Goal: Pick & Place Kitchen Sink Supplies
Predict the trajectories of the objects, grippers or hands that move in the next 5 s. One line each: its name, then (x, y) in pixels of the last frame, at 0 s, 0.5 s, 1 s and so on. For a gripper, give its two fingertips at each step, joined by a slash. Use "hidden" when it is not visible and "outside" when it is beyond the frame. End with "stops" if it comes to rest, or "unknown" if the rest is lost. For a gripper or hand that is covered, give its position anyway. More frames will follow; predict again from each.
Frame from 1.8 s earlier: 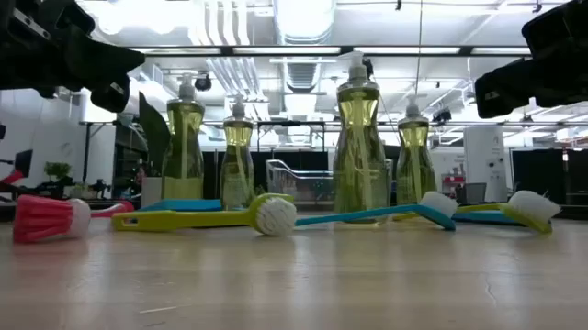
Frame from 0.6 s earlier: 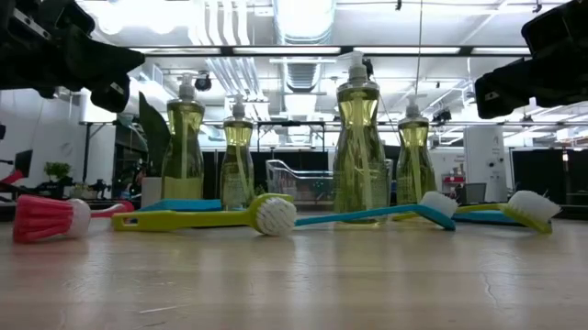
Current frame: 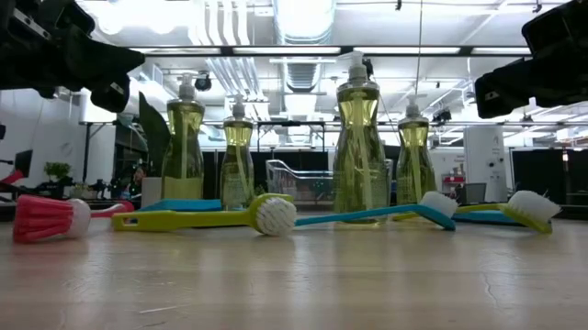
yellow soap pump bottle: (359, 147) (359, 147) (359, 147) (359, 147) (359, 147) (359, 147) (359, 147) (360, 147) (361, 146) (346, 102) (333, 95)
robot's right gripper: (492, 76)/(485, 79) (492, 73)/(485, 76) (484, 57)/(479, 63) (449, 35)/(438, 54) (383, 32)/(382, 62) (336, 57)/(344, 74) (341, 74)/(348, 87) (346, 76)/(349, 84) (347, 75)/(349, 79) (341, 35)/(343, 40) (325, 35)/(328, 39)

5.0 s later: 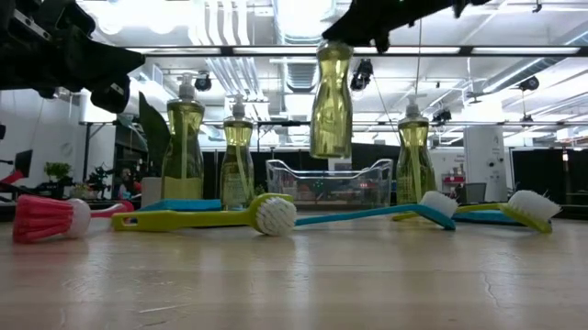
yellow soap pump bottle: (333, 95) (322, 116) (312, 136) (305, 149) (301, 158) (301, 163) stops
robot's right gripper: (325, 35)/(328, 39) (300, 56)/(304, 58) (299, 82)/(304, 85) (297, 107)/(303, 110) (296, 116)/(302, 118) (294, 118)/(302, 121) (307, 89)/(316, 92) (346, 57)/(353, 63) (390, 48)/(395, 56) (428, 91)/(434, 98) (421, 95)/(430, 100)

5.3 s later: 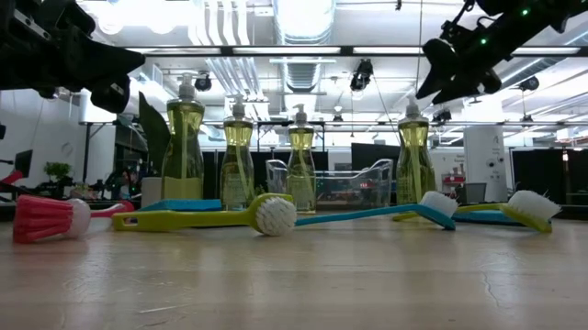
yellow soap pump bottle: (415, 160) (415, 160) (415, 160) (415, 160) (414, 160) (413, 144) (412, 124) (394, 102) (366, 102) (349, 114) (349, 130)
robot's right gripper: (417, 98)/(431, 102) (409, 106)/(425, 108) (403, 109)/(419, 111) (402, 112)/(416, 113) (404, 112)/(410, 113) (408, 104)/(414, 105) (404, 75)/(409, 76) (391, 50)/(396, 51) (358, 53)/(362, 55) (343, 68)/(347, 70) (353, 90)/(358, 92)

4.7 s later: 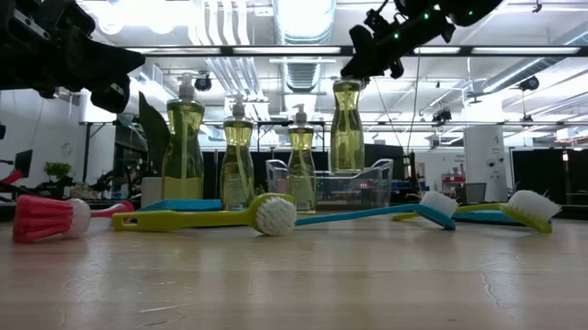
yellow soap pump bottle: (347, 120) (350, 137) (350, 157) (352, 162) stops
robot's right gripper: (343, 73)/(348, 75) (352, 91)/(357, 93) (345, 115)/(350, 117) (346, 109)/(355, 112) (343, 71)/(351, 78) (322, 57)/(322, 67) (315, 61)/(314, 72) (319, 70)/(318, 80) (328, 63)/(327, 72) (352, 75)/(351, 85) (429, 145)/(434, 151)

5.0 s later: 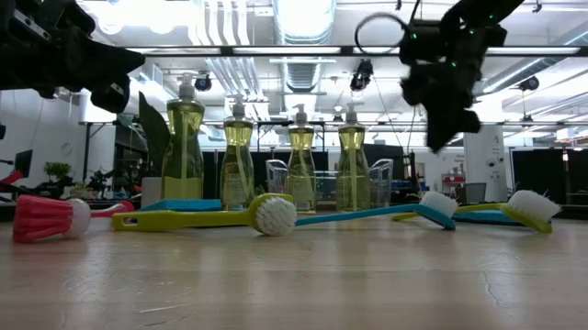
blue sponge: (491, 216) (491, 216) (491, 216) (491, 216) (522, 166) (554, 116) (579, 76) hidden hidden hidden hidden
robot's right gripper: (429, 145)/(434, 151) (486, 187)/(495, 191) (493, 209)/(502, 211) (494, 216)/(495, 216) (486, 181)/(486, 181) (508, 114)/(508, 114) outside outside outside outside outside

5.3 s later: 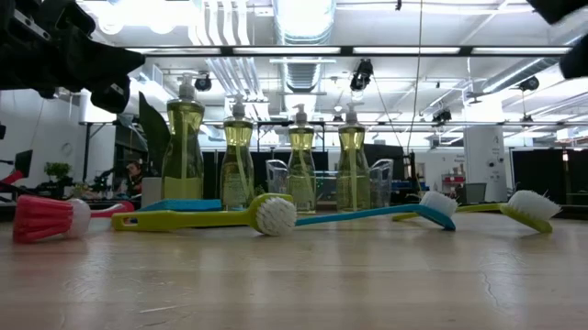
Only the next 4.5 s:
robot's right gripper: outside (534, 61)/(517, 68) (431, 49)/(428, 48) (360, 21)/(359, 17) (313, 41)/(308, 38) (278, 79)/(275, 75) (265, 153)/(264, 146) (263, 205)/(261, 198) (267, 217)/(266, 214) (274, 193)/(274, 193)

